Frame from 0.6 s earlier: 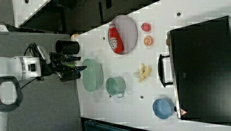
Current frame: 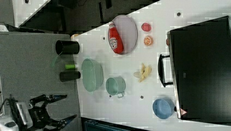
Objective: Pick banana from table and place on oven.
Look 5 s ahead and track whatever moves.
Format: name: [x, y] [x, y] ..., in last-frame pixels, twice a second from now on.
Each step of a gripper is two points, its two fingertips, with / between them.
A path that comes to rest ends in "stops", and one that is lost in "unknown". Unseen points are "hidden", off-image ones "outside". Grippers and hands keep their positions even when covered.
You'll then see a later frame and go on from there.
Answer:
yellow plush peeled banana: [144, 72] [144, 72] [144, 72] [144, 72] [145, 72] [133, 72] [111, 71] [89, 70] [110, 66] [135, 64] [162, 66]
black two-finger robot gripper: [67, 96]/[77, 115] [93, 87]/[102, 103] [120, 77]/[127, 91] [132, 75]/[139, 85] [140, 74]/[147, 81] [132, 73]/[139, 79] [110, 73]/[118, 78] [87, 72]/[96, 77] [107, 69]/[117, 75] [131, 68]/[142, 75] [158, 71]/[168, 78]

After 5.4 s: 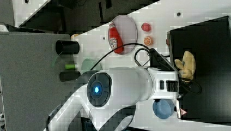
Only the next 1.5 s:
black two-finger robot gripper: [182, 73]/[191, 81] [174, 71]/[189, 89] [120, 69]/[137, 87] [78, 65]/[89, 81]

